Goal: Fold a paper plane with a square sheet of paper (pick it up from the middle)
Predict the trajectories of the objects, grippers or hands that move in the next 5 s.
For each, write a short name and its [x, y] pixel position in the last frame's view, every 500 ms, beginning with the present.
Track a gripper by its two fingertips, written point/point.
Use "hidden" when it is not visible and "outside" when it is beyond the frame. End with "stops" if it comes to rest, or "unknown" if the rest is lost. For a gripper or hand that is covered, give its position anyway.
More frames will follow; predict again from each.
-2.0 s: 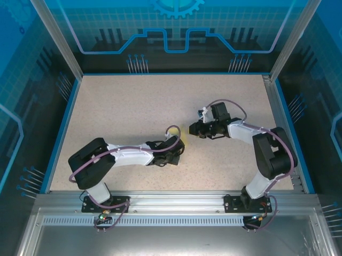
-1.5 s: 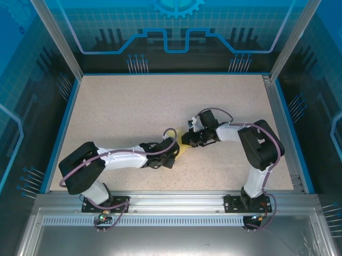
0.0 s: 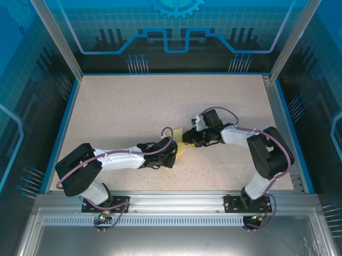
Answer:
robot's right gripper: [182, 141]/[185, 143] [184, 141]/[187, 142] [178, 145]/[180, 145] [174, 145]/[176, 145] [171, 146]/[173, 147] [168, 143]/[170, 144] [169, 144]/[170, 145] [171, 139]/[173, 140] [171, 142]/[173, 143] [171, 143]/[173, 143] [168, 144]/[170, 144]

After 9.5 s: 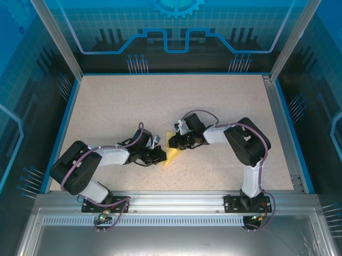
robot's left gripper: [167, 159]/[167, 159] [167, 161]/[167, 160] [166, 164]/[167, 163] [167, 164]/[167, 164] [166, 166]/[167, 166] [164, 168]/[166, 167] [165, 158]/[168, 157] [172, 155]/[174, 154] [170, 160]/[172, 159] [169, 165]/[170, 164] [164, 169]/[166, 168]

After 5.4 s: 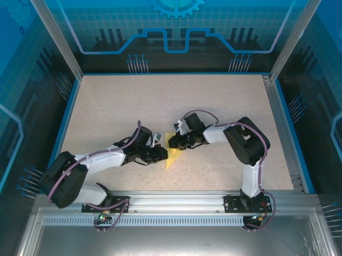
robot's left gripper: [167, 158]/[168, 157] [170, 157]/[170, 157] [169, 158]/[169, 158] [169, 158]/[169, 158] [169, 158]/[169, 158] [169, 158]/[169, 158] [169, 159]/[169, 159] [169, 159]/[169, 159] [169, 159]/[169, 159] [169, 148]/[171, 147] [173, 153]/[175, 152]
robot's right gripper: [168, 147]/[170, 148] [168, 147]/[170, 148] [173, 142]/[175, 143] [171, 143]/[171, 143] [171, 149]/[171, 149] [176, 139]/[176, 139] [180, 131]/[180, 131] [177, 126]/[178, 126] [174, 143]/[174, 143] stops

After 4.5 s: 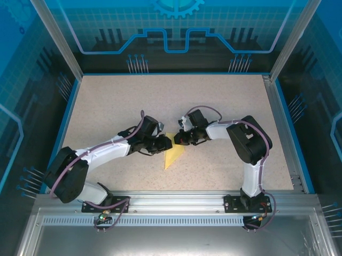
robot's left gripper: [169, 148]/[171, 147] [173, 154]/[175, 152] [171, 159]/[172, 158] [168, 165]/[170, 164] [163, 171]/[165, 171] [164, 159]/[167, 158] [170, 156]/[172, 155] stops
robot's right gripper: [174, 143]/[174, 143] [174, 143]/[174, 143] [174, 143]/[174, 143] [174, 143]/[175, 143] [174, 143]/[175, 143] [174, 143]/[175, 143] [174, 143]/[175, 143] [175, 142]/[175, 142] [181, 131]/[182, 131] [176, 135]/[177, 136] [178, 137]/[179, 137]

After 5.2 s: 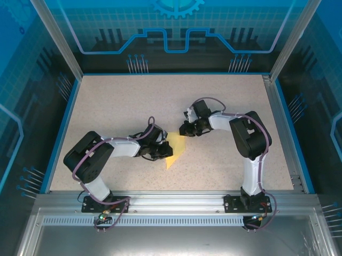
yellow folded paper: [175, 148] [173, 151] [172, 153] [172, 153] [172, 153] [172, 153] [171, 153] [170, 153] [170, 154] [169, 153] [167, 150]
robot's left gripper: [171, 155]/[172, 155] [169, 159]/[170, 159] [165, 159]/[169, 158] [159, 152]/[165, 151] [160, 151]/[167, 151] [161, 153]/[166, 152] [161, 153]/[165, 152] [159, 153]/[163, 153] [158, 155]/[162, 155] [157, 155]/[161, 154] [156, 153]/[160, 152]
robot's right gripper: [180, 134]/[181, 134] [187, 128]/[188, 129] [187, 148]/[192, 149] [182, 154]/[188, 156] [179, 156]/[184, 159] [176, 155]/[181, 158] [171, 149]/[176, 152] [171, 152]/[177, 155] [170, 150]/[175, 153] [170, 150]/[174, 152] [168, 148]/[169, 148]

